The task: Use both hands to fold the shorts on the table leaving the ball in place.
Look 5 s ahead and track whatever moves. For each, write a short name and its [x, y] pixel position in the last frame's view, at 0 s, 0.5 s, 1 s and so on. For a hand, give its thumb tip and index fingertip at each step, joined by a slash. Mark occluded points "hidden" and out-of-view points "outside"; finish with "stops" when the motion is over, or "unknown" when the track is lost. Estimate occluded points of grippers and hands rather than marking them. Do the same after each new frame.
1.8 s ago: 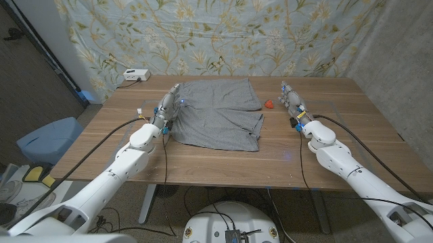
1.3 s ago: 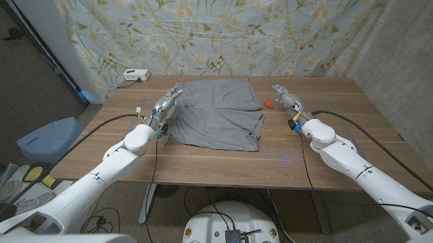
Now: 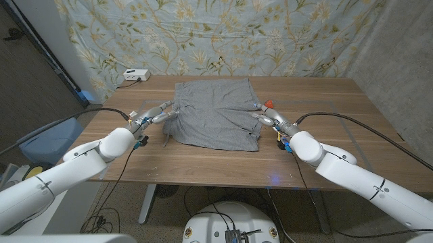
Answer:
left robot hand: [179, 113]/[173, 102] [178, 121]/[173, 108] [173, 125]/[172, 109] [169, 128]/[172, 109] [170, 128]/[173, 108] [171, 130]/[175, 109] [172, 133]/[177, 113] [173, 131]/[178, 117] [174, 130]/[178, 121] [170, 127]/[173, 120] [163, 123]/[167, 117]
right robot hand: [251, 115]/[255, 105] [246, 126]/[250, 114] [244, 137]/[246, 122] [242, 147]/[243, 129] [245, 149]/[245, 134] [249, 143]/[247, 137] [249, 142]/[246, 136] [249, 141]/[247, 136] [250, 141]/[247, 136] [255, 136]/[251, 130] [262, 129]/[257, 124]

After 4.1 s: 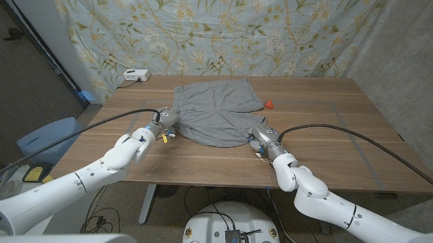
grey shorts: [217, 113] [217, 115] [218, 116] [217, 117] [212, 118] [209, 118] [206, 115] [202, 111] [198, 107] stops
left robot hand: [175, 130]/[178, 122] [168, 126]/[172, 119] [162, 122]/[166, 116] [157, 119]/[160, 114] [156, 119]/[157, 111] [156, 116]/[156, 107] [155, 110]/[155, 102] [151, 107]/[151, 99] [148, 104]/[147, 96] [146, 102]/[144, 94] [145, 101]/[142, 91]
right robot hand: [250, 141]/[247, 136] [256, 134]/[252, 129] [263, 128]/[258, 123] [267, 120]/[261, 115] [260, 110]/[254, 105] [255, 99]/[248, 95] [250, 90]/[244, 86] [245, 84]/[239, 79] [240, 80]/[235, 75] [236, 79]/[231, 74] [234, 81]/[229, 74]

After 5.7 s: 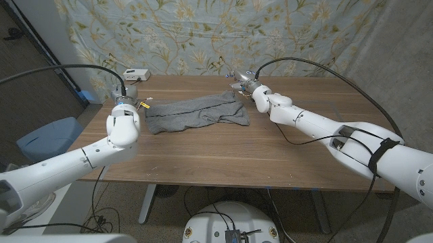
grey shorts: [196, 113] [196, 113] [196, 113] [196, 113] [196, 113] [196, 111] [197, 110] [200, 108] [204, 106] [208, 104] [212, 102]
left robot hand: [144, 102]/[136, 89] [148, 108]/[146, 98] [153, 115]/[154, 104] [158, 122]/[158, 110] [165, 132]/[161, 114] [166, 126]/[164, 115] [167, 120]/[168, 112] [171, 112]/[173, 105] [178, 101]/[181, 94] [185, 92]/[188, 84] [196, 89]/[202, 81]
right robot hand: [230, 85]/[227, 76] [226, 92]/[224, 85] [224, 101]/[223, 94] [222, 109]/[221, 102] [219, 113]/[219, 107] [217, 114]/[216, 108] [214, 114]/[215, 110] stops

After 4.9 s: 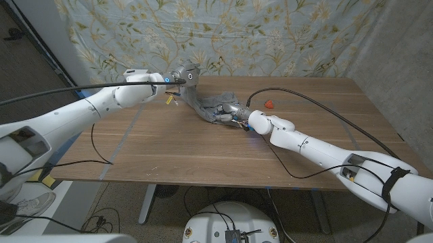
grey shorts: [211, 102] [215, 102] [217, 105] [218, 107] [218, 109] stops
left robot hand: [193, 88]/[198, 80] [208, 92]/[214, 85] [217, 96]/[223, 90] [225, 98]/[232, 92] [229, 99]/[241, 90] [228, 96]/[242, 84] [222, 90]/[238, 76] [216, 84]/[231, 69] [208, 78]/[218, 64] [199, 73]/[203, 59] [191, 67]/[188, 55]
right robot hand: [214, 117]/[216, 113] [213, 118]/[214, 114] [214, 118]/[213, 114] [215, 118]/[213, 114] [215, 118]/[213, 114] [217, 119]/[215, 116] [225, 110]/[223, 107] [236, 95]/[234, 91] [247, 89]/[244, 82] [257, 85]/[254, 75] [268, 81]/[265, 68]

